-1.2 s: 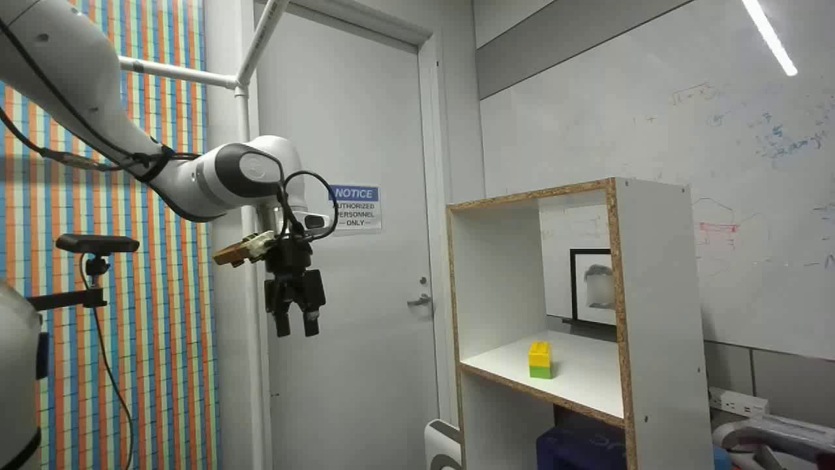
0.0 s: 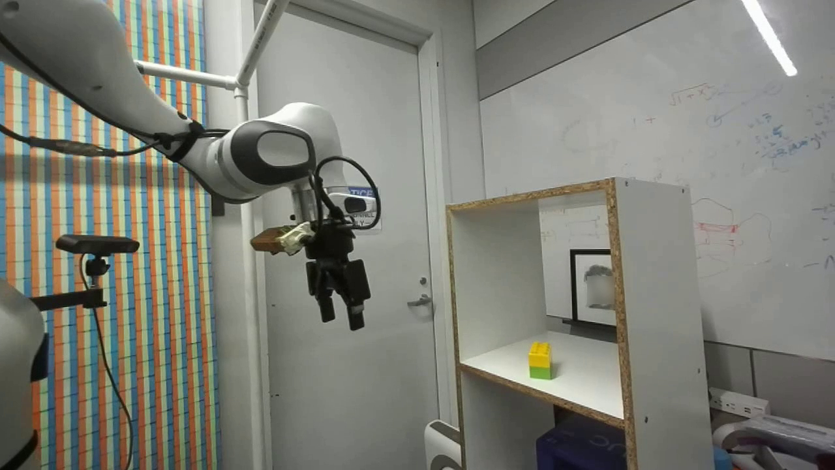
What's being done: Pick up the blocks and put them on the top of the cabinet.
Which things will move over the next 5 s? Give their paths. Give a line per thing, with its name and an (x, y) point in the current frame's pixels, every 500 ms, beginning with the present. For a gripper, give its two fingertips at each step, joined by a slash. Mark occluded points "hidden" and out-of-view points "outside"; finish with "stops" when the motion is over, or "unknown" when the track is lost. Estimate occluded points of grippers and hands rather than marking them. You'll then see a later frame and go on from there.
yellow and green stacked blocks: (540, 360) (540, 360) (540, 360) (540, 360) (532, 357) (503, 332) (487, 264) (471, 195) (487, 166) (515, 182) (518, 184)
gripper: (357, 327)/(330, 321) (458, 322)/(415, 314) (528, 342)/(481, 337) (564, 366)/(518, 358) (553, 366)/(532, 361) (503, 351)/(488, 345) (445, 293)/(433, 290) (442, 172)/(434, 173) (494, 171)/(487, 171) (517, 178)/(509, 178) (450, 164)/(442, 171)

